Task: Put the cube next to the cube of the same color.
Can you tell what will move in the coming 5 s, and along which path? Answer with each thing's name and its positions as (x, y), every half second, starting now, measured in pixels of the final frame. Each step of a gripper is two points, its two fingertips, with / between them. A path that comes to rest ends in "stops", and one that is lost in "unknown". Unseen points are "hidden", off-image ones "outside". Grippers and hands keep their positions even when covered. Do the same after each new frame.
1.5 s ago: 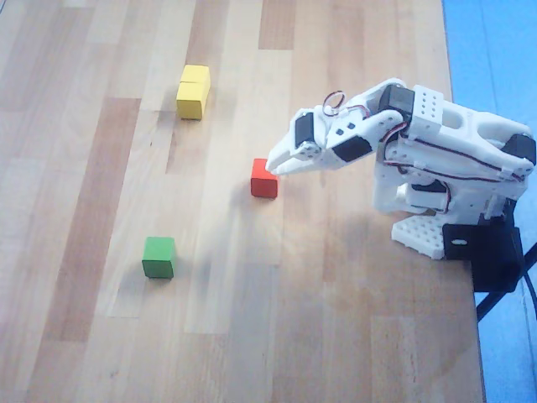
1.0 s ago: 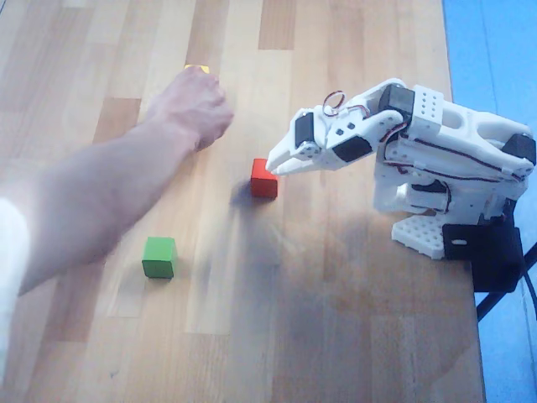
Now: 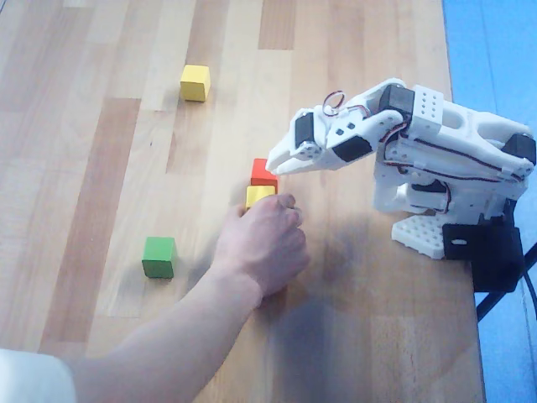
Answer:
white robot gripper: (267, 169)/(273, 174) (267, 169)/(273, 174) (267, 169)/(273, 174) (267, 169)/(273, 174) (267, 169)/(273, 174) (267, 169)/(273, 174) (267, 169)/(273, 174) (267, 169)/(273, 174) (278, 151)/(283, 156) (259, 154)/(282, 158) (233, 164)/(278, 166)

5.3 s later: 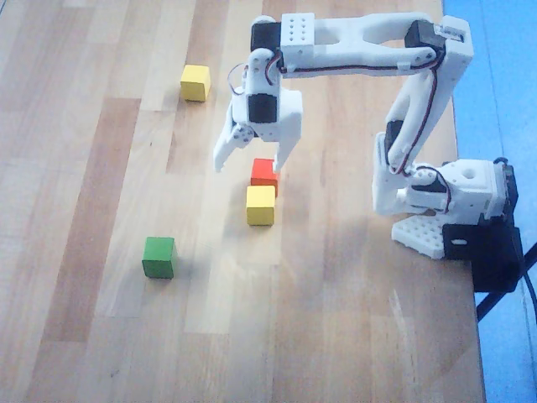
yellow cube: (260, 206) (260, 206) (260, 206) (234, 144) (207, 81) (181, 52) (190, 84) (188, 92) (187, 100) stops
white robot gripper: (217, 170)/(275, 171) (234, 197)/(286, 196) (232, 212)/(284, 210) (206, 150)/(255, 146) (181, 88)/(226, 82) (160, 58)/(197, 60) (169, 88)/(203, 92) (159, 94)/(209, 101) (150, 100)/(215, 111) (169, 25)/(196, 41) (216, 139)/(222, 144)

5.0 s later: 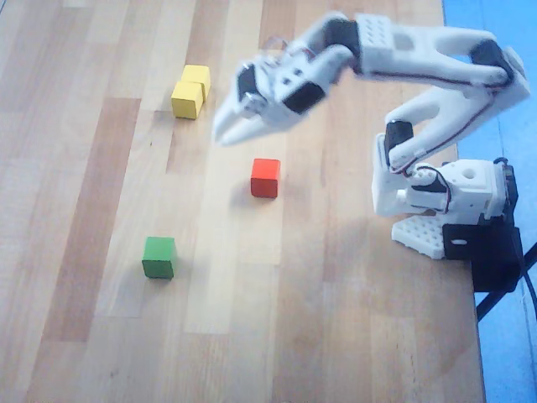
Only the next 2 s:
white robot gripper: (216, 139)/(222, 144) (251, 164)/(256, 168) (279, 183)/(284, 187) stops

